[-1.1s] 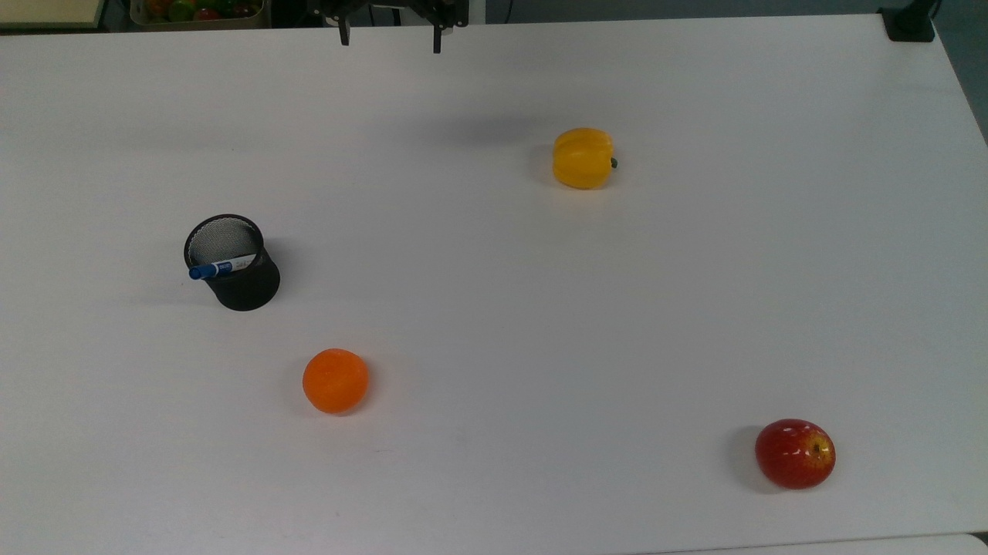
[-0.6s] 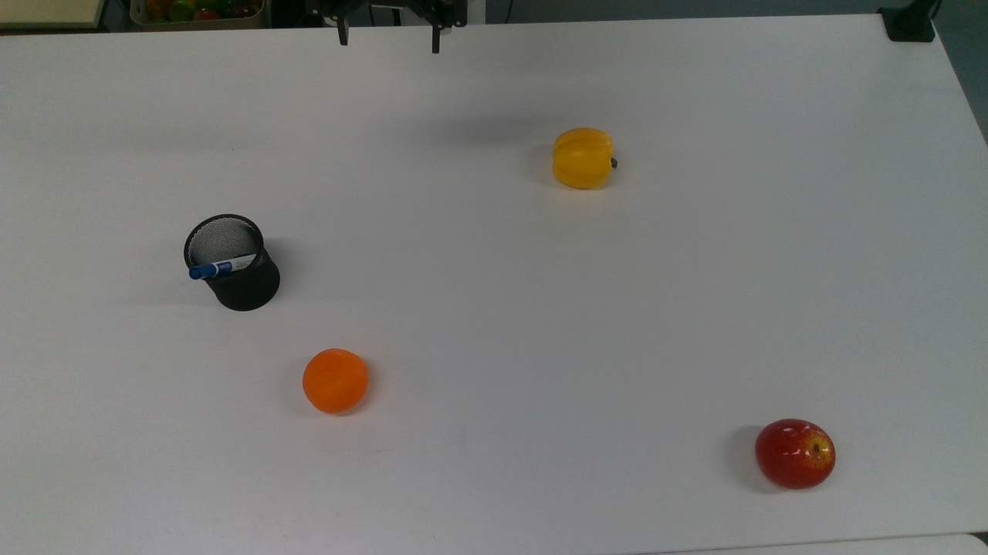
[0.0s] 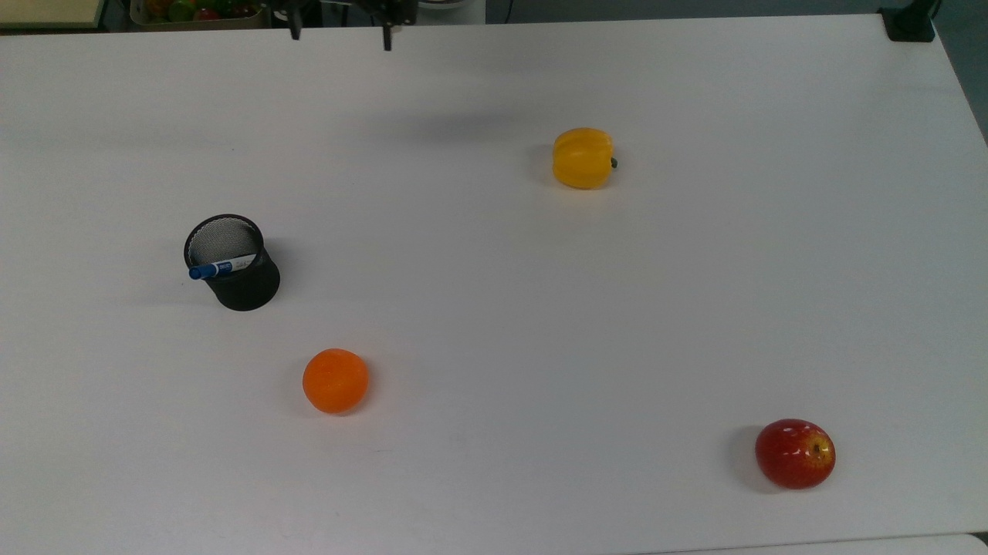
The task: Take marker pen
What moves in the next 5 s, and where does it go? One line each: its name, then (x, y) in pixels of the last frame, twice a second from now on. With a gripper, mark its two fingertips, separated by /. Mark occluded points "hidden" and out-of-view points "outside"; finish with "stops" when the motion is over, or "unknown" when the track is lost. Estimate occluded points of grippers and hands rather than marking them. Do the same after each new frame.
blue and white marker pen: (224, 267) (224, 267) (224, 267) (224, 267) (224, 267) (224, 267) (222, 265) (214, 262) (197, 240) (241, 210) (372, 181)
gripper: (299, 36)/(382, 46) (224, 64)/(306, 78) (183, 147)/(262, 169) (161, 226)/(228, 249) (172, 263)/(211, 279) (178, 270)/(207, 283) (189, 275)/(205, 282) (188, 276)/(202, 282) (146, 236)/(161, 243) (197, 218)/(213, 224) (366, 193)/(383, 197)

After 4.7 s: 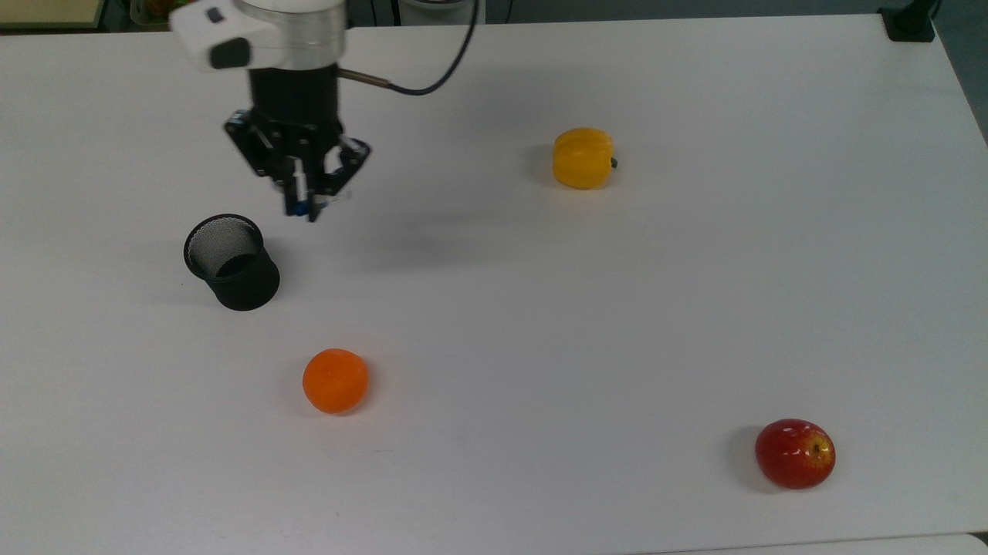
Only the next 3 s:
blue and white marker pen: (318, 202) (425, 160) (453, 176) (466, 202) (468, 220) stops
gripper: (289, 213)/(306, 218) (415, 175)/(431, 177) (453, 184)/(468, 186) (457, 215)/(472, 216) (441, 212)/(489, 215) (425, 175)/(499, 182) (381, 55)/(463, 60)

